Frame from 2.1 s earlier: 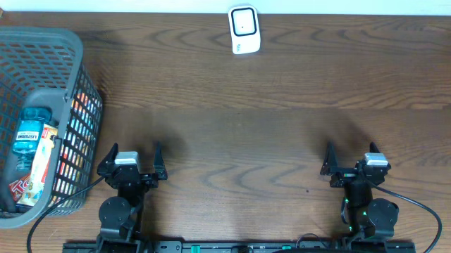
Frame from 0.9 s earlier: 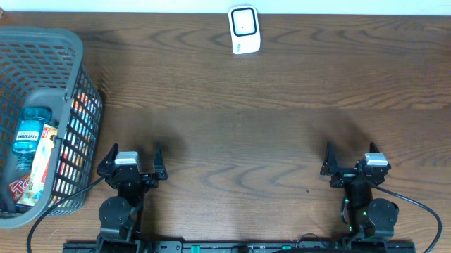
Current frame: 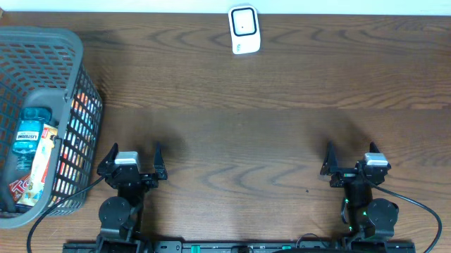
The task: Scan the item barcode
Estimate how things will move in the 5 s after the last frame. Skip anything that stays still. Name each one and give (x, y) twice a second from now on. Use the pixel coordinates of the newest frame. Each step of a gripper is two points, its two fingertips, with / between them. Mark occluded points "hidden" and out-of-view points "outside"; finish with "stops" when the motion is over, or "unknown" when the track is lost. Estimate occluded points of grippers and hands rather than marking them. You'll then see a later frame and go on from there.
robot's left gripper: (119, 143)/(157, 144) (119, 143)/(157, 144) (119, 143)/(157, 144) (125, 141)/(164, 144) (122, 132)/(162, 138) (141, 98)/(180, 111) (151, 92)/(187, 102) (149, 82)/(186, 93) (143, 77)/(181, 88) (139, 69)/(179, 79) (129, 27)/(175, 43)

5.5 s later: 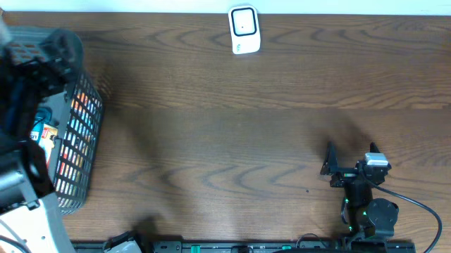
yellow snack bag: (42, 165) (42, 165) (42, 165) (42, 165) (41, 164) (40, 152) (81, 129) (152, 100) (216, 95) (250, 119) (252, 130)
robot's left gripper: (8, 51)/(59, 38) (22, 99)/(58, 74) (41, 176)/(32, 140) (66, 186)/(51, 161) (63, 189)/(51, 167) (53, 175)/(52, 172) outside (97, 78)/(97, 75) (227, 89)/(229, 88) (230, 113)/(255, 108) (244, 102)/(245, 102)

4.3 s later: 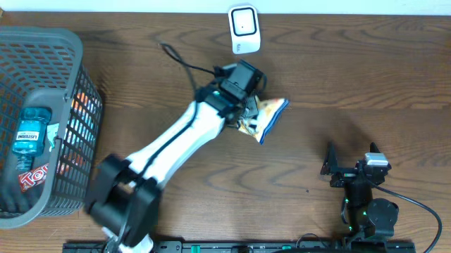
yellow snack bag: (249, 112) (252, 130) (252, 130) (240, 135) (236, 139) (235, 139) (237, 138) (240, 135) stops
robot's left gripper: (241, 105)/(245, 104) (237, 107)/(250, 104) (243, 106)/(244, 106) (236, 125)/(239, 125) (235, 126)/(238, 125) (211, 105)/(214, 104) (210, 133)/(217, 131) (215, 140)/(217, 140) (176, 82)/(217, 77) outside/(4, 89) (25, 182)/(27, 143)

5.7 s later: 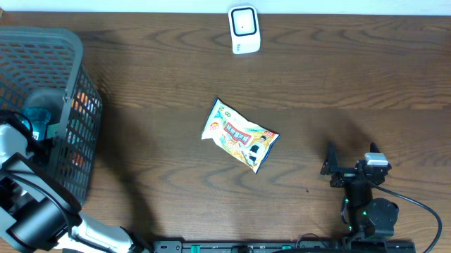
yellow snack bag: (240, 135) (240, 135) (240, 135) (240, 135) (240, 135) (240, 135) (244, 139) (255, 147) (259, 150) stops
red candy bar: (46, 172) (46, 175) (11, 137) (76, 105) (178, 119) (202, 132) (203, 131) (220, 125) stops
robot's left gripper: (59, 180)/(60, 157) (58, 169)/(58, 168) outside (93, 102)/(94, 101) (183, 120)/(185, 119) (203, 136)/(204, 136) (203, 137)/(204, 137) (223, 129)/(235, 131) (220, 113)/(225, 113) (253, 123)/(254, 123) (256, 137)/(257, 137)

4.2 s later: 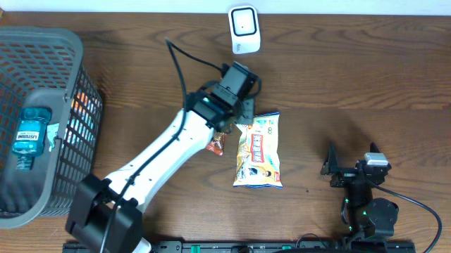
yellow snack bag: (259, 150) (260, 150) (261, 150) (261, 151) (267, 147) (275, 139) stops
robot's left gripper: (244, 107)/(246, 108) (253, 132)/(254, 132) (259, 137)/(260, 137) (258, 127)/(260, 127) (249, 159)/(251, 159) (269, 153)/(276, 153) (249, 121)/(275, 125) (92, 27)/(138, 10) (7, 120)/(18, 79) (44, 142)/(53, 110) (68, 150)/(68, 122)

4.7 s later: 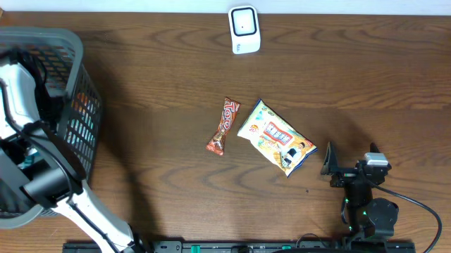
light teal packet: (68, 134) (68, 134) (68, 134) (42, 110) (88, 88) (217, 137) (239, 164) (237, 165) (235, 167) stops
robot's left gripper: (54, 151)/(60, 122) (71, 151)/(70, 123) (73, 141)/(73, 136) (28, 114)/(27, 109) (88, 86)/(90, 80) (216, 133)/(220, 132) (234, 152)/(254, 150) (207, 92)/(240, 92) (31, 68)/(67, 36) (11, 118)/(25, 77) (52, 123)/(69, 92)

